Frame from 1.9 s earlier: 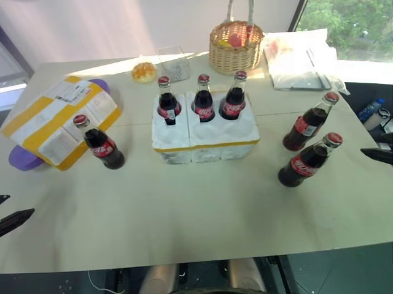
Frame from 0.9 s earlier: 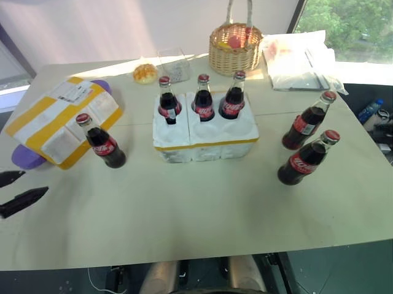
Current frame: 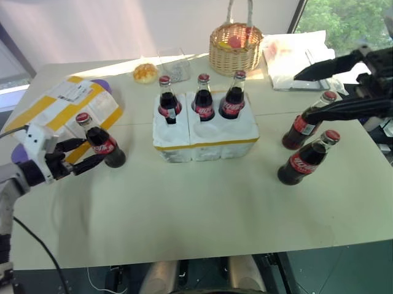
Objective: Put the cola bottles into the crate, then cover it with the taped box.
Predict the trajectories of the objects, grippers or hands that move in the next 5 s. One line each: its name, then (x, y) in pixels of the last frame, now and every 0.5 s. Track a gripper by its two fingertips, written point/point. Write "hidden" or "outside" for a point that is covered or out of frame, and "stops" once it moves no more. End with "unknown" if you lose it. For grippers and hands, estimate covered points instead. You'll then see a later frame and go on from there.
glass cola bottle: (102, 144) (103, 143) (124, 111) (154, 88) (165, 111) (174, 124) stops
glass cola bottle: (307, 162) (307, 162) (307, 162) (307, 162) (307, 162) (307, 162) (307, 162) (307, 162) (307, 162) (310, 162) (307, 146)
left gripper: (106, 156)/(87, 140) (121, 149)/(105, 134) (147, 123)/(131, 107) (176, 107)/(161, 90) (182, 132)/(171, 110) (184, 142)/(173, 117) (140, 132)/(139, 104) (146, 158)/(150, 128) (150, 157)/(151, 128) (154, 162)/(157, 132) (157, 164)/(160, 133)
right gripper: (304, 118)/(294, 78) (290, 121)/(282, 85) (283, 128)/(279, 94) (280, 137)/(281, 104) (279, 133)/(282, 103) (273, 134)/(278, 103) (321, 106)/(333, 72) (347, 161)/(378, 149) (309, 185)/(335, 171) (295, 169)/(322, 159) (286, 145)/(307, 138)

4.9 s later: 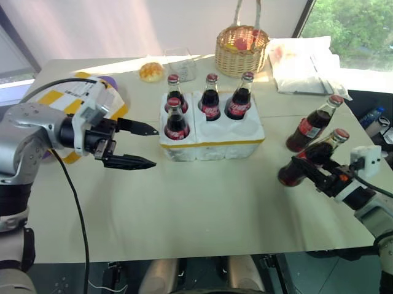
glass cola bottle: (310, 160) (292, 89) (241, 97) (213, 112) (210, 120) stops
glass cola bottle: (308, 124) (308, 124) (308, 124) (308, 124) (308, 124) (308, 124) (309, 125) (311, 125) (303, 70) (252, 104) (243, 116)
left gripper: (157, 164)/(159, 134) (161, 162)/(162, 130) (165, 160)/(164, 127) (169, 159)/(167, 126) (169, 159)/(167, 126) (172, 157)/(170, 125) (177, 156)/(174, 124) (180, 156)/(177, 123) (180, 156)/(177, 124) (176, 155)/(174, 123) (174, 155)/(171, 123)
right gripper: (291, 157)/(312, 151) (266, 94)/(289, 85) (220, 106)/(238, 94) (197, 122)/(212, 105) (241, 126)/(262, 113) (277, 129)/(302, 122) (297, 129)/(325, 126) (291, 122)/(313, 116) (280, 61)/(302, 59) (226, 113)/(244, 104) (219, 125)/(236, 108)

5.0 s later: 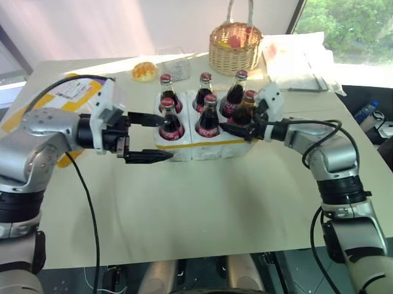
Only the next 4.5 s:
white foam box with yellow tape: (67, 117) (67, 117) (67, 117) (67, 117) (72, 113) (68, 98) (120, 42) (192, 49) (214, 90) (213, 99)
left gripper: (174, 155)/(171, 123) (120, 153)/(103, 124) (74, 157)/(60, 138) (49, 154)/(36, 143) (51, 148)/(37, 135) (41, 129)/(28, 116) (73, 73)/(61, 53) (123, 66)/(119, 44) (146, 98)/(147, 76) (143, 126)/(141, 96)
right gripper: (219, 125)/(236, 108) (282, 124)/(297, 100) (283, 128)/(285, 97) (283, 126)/(279, 89) (287, 129)/(284, 91) (292, 126)/(293, 91) (292, 124)/(295, 91) (286, 126)/(291, 95) (285, 129)/(291, 98) (286, 131)/(292, 101)

